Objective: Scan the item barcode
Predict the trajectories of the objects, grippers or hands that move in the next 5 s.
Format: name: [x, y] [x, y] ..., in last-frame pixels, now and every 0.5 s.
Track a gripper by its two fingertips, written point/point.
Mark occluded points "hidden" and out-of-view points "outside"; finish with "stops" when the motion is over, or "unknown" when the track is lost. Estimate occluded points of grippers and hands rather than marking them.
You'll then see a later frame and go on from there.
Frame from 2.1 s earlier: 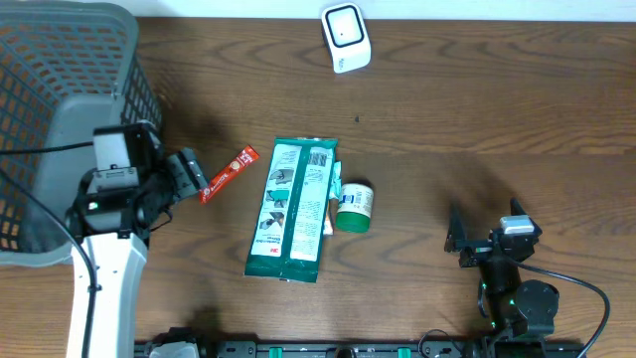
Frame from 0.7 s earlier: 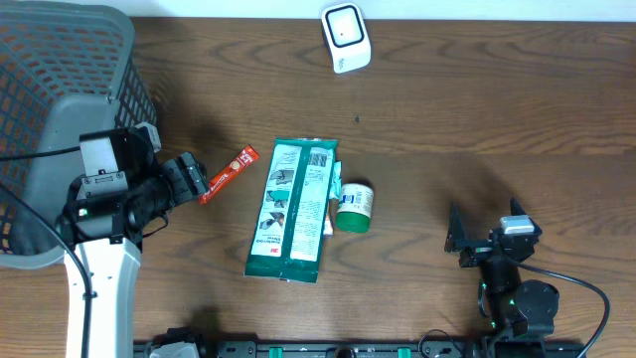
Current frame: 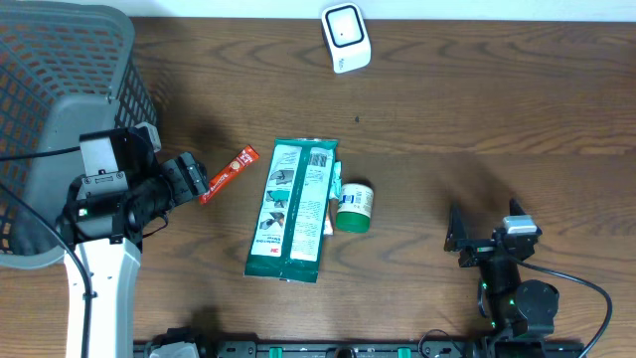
robot's left gripper: [163, 186]/[202, 168] [163, 186]/[202, 168] [163, 186]/[202, 168] [163, 186]/[202, 168] [163, 186]/[202, 168] [150, 177]/[194, 157] [131, 176]/[178, 160] [167, 162]/[200, 158] [193, 175]/[217, 173] [188, 191]/[205, 186] [195, 191]/[209, 186]

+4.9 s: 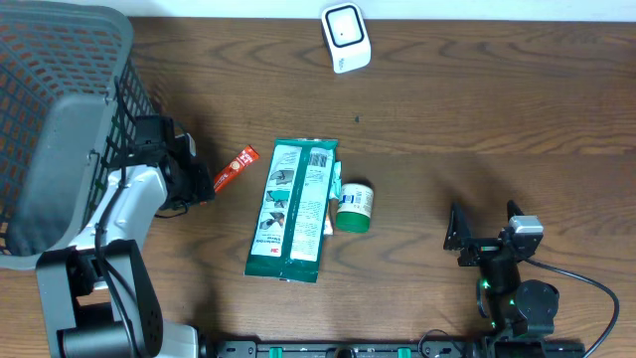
red stick sachet: [229, 174] [229, 174] [226, 170] [180, 160] [216, 171] [225, 174] [233, 174] stops
robot's left gripper: [195, 193]/[209, 189] [195, 191]/[208, 187] [199, 193]/[204, 192] [174, 155]/[175, 155] [194, 145]/[195, 145] [235, 152]/[259, 162] [222, 135]/[255, 136] [196, 172]/[239, 165] stops

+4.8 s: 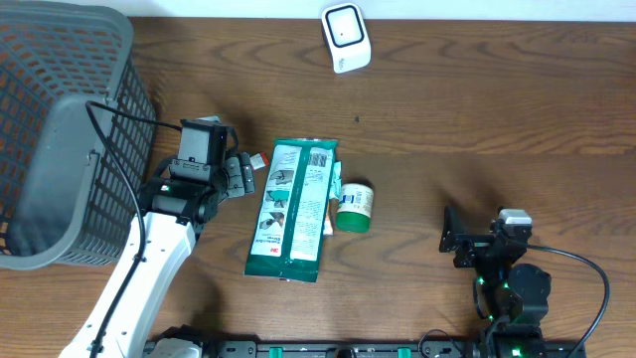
small jar with green lid: [354, 207] [354, 207] [354, 207] [354, 207] [354, 207] [354, 207] hidden hidden [353, 201] [379, 206] hidden
robot's right gripper: [447, 209]/[495, 209] [447, 209]/[495, 209] [445, 208]/[493, 205] [495, 178]/[560, 181] [412, 168]/[423, 170] [345, 217]/[387, 218] [343, 211]/[377, 215] [342, 224]/[371, 227] [344, 217]/[372, 214] [375, 226]/[404, 222] [393, 205]/[425, 205]

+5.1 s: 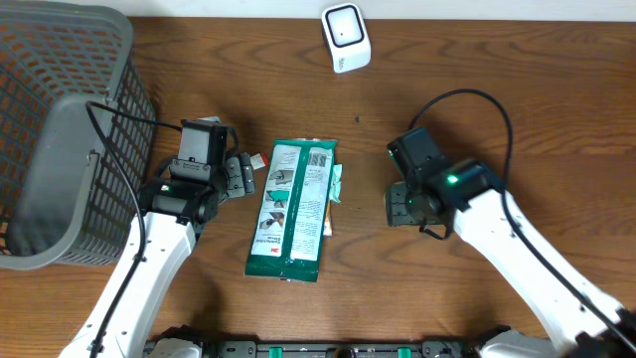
small jar with green lid: hidden [400, 211] [399, 209] [398, 208] [397, 208] [396, 207] [396, 207] [394, 204] [393, 201] [391, 196] [386, 184]
robot's right gripper: [393, 210]/[424, 210] [389, 216]/[420, 215] [379, 215]/[428, 212] [383, 209]/[431, 206] [373, 212]/[420, 210] [368, 213]/[415, 210] [385, 190]/[438, 176] [383, 197]/[431, 184] [380, 213]/[416, 203] [380, 199]/[405, 188] [378, 202]/[402, 171]

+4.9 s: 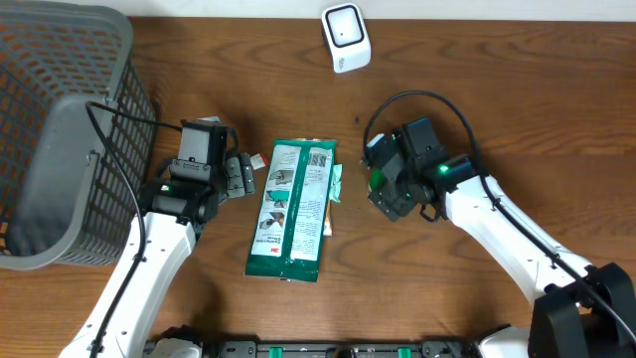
small jar with green lid: [386, 184] [386, 184] [385, 185] [384, 185] [381, 186] [381, 185] [381, 185] [381, 185] [381, 185] [388, 190] [401, 156]
robot's right gripper: [377, 201]/[403, 172] [375, 208]/[406, 177] [364, 174]/[402, 155] [368, 192]/[400, 180] [376, 198]/[401, 186] [377, 191]/[415, 169] [372, 200]/[404, 181] [367, 192]/[400, 173] [368, 198]/[395, 183] [372, 196]/[394, 184] [390, 165]/[419, 155]

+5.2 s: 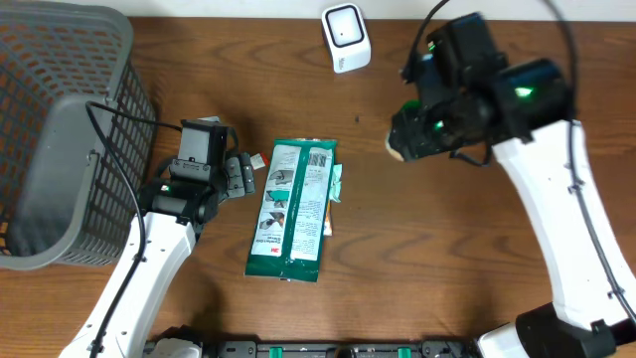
small jar with green lid: [407, 131] [392, 80] [377, 94] [377, 126] [387, 158] [397, 170] [405, 158] [423, 176] [412, 196] hidden [414, 200]
robot's right gripper: [395, 142]/[428, 134] [378, 85]/[412, 81] [354, 87]/[380, 86] [365, 123]/[392, 120] [372, 172]/[398, 168] [380, 177]/[406, 172] [400, 151]/[431, 144] [408, 195]/[437, 191] [400, 204]/[428, 203] [397, 196]/[442, 199] [443, 173]/[457, 176]

